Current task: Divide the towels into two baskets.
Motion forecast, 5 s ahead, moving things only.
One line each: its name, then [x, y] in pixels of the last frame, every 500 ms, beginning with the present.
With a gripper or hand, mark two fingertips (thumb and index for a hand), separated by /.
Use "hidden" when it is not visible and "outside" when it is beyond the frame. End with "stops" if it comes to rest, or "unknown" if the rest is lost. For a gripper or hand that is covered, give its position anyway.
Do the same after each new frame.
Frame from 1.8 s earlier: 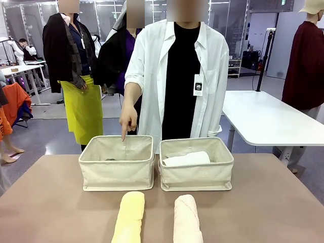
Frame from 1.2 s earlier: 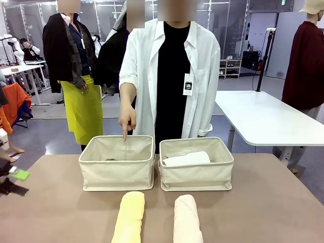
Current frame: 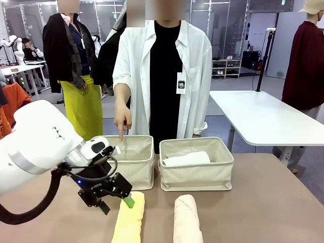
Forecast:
rolled yellow towel: [129, 221] [130, 221] [130, 221] [131, 221] [130, 221] [130, 220] [125, 216] [108, 201] [103, 204] [104, 183] [106, 156]
robot's left gripper: [133, 205]/[111, 210] [138, 218]/[114, 221] [143, 227]/[118, 230] [146, 227]/[121, 231] [142, 230]/[127, 232] [141, 227]/[127, 230] [135, 224]/[125, 224] [115, 206]/[108, 201] [102, 210]/[99, 203] [99, 200]/[99, 190] [101, 159]/[102, 151]

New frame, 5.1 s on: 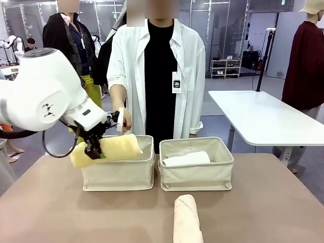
rolled yellow towel: [106, 150] [118, 138] [119, 149] [120, 152] [121, 152] [121, 152] [122, 153] [124, 157] stops
hand on the left: [129, 130]/[121, 142] [128, 128]/[122, 139] [126, 118]/[121, 129] outside outside outside outside [127, 139]/[122, 146] [128, 139]/[123, 147] [131, 138]/[126, 147] [136, 138]/[131, 146]
hand on the right: [189, 143]/[192, 151] [188, 143]/[191, 152] [184, 144]/[187, 153] [182, 144]/[185, 152] [182, 143]/[185, 151] [183, 141]/[186, 150] [184, 141]/[187, 150] [185, 141]/[188, 150] [186, 141]/[189, 150] [189, 141]/[192, 150] [193, 141]/[196, 150]
robot's left gripper: [104, 156]/[105, 148] [115, 142]/[117, 135] [116, 152]/[117, 145] [115, 158]/[120, 144] [113, 156]/[118, 142] [114, 157]/[119, 142] [114, 157]/[119, 142] [114, 143]/[118, 132] [59, 136]/[70, 134] outside/[2, 172] outside

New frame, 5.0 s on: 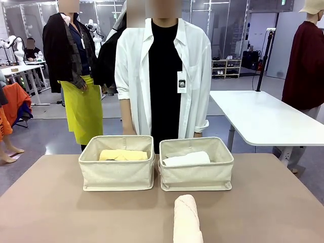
hand on the left: [136, 138]/[131, 146] [145, 138]/[140, 147] [147, 138]/[142, 146] [144, 138]/[139, 146] [140, 138]/[135, 147] [133, 138]/[128, 147] [128, 139]/[123, 147] stops
hand on the right: [193, 141]/[196, 150] [179, 126]/[181, 130] [190, 131]/[198, 141] [192, 133]/[200, 146] [189, 134]/[198, 147] [186, 135]/[196, 147] stops
robot's right gripper: outside outside outside outside [291, 192]/[282, 174] [255, 192]/[238, 177] [225, 197]/[204, 184] [212, 217]/[189, 209] [200, 226]/[176, 219] [196, 228]/[172, 222] [186, 228]/[174, 225]

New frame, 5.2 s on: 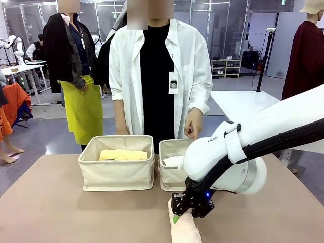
rolled pale pink towel: [184, 227] [194, 222] [217, 188] [238, 176] [242, 174] [223, 157] [201, 136] [193, 142] [193, 143] [189, 148] [187, 148]
hand on the left: [130, 139]/[125, 148] [130, 139]/[125, 148] [129, 139]/[124, 148] [128, 139]/[123, 148] [128, 139]/[123, 148] [127, 139]/[123, 148] [127, 140]/[123, 148] [127, 140]/[123, 149] [127, 141]/[122, 149] [125, 141]/[121, 150] [123, 142]/[119, 150]
hand on the right: [186, 134]/[196, 146] [186, 134]/[196, 146] [186, 134]/[196, 146] [185, 134]/[196, 146] [185, 134]/[196, 146] [186, 134]/[196, 146] [184, 133]/[193, 144] outside outside [179, 141]/[183, 149] [179, 141]/[182, 149]
robot's right gripper: [184, 227]/[176, 225] [191, 218]/[182, 218] [206, 181]/[199, 187] [227, 172]/[231, 181] [228, 175]/[232, 183] [211, 156]/[214, 163] [194, 137]/[196, 143] [186, 141]/[188, 146] [185, 139]/[190, 148] [185, 136]/[190, 146] [186, 136]/[192, 146]

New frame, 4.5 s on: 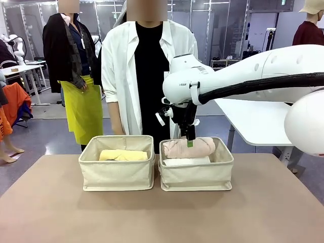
robot's right gripper: [185, 136]/[190, 146] [186, 136]/[192, 146] [186, 136]/[191, 146] [186, 136]/[191, 146] [195, 129]/[199, 139] [224, 141]/[224, 147] [255, 159]/[253, 157] [312, 180]/[321, 167] outside stops

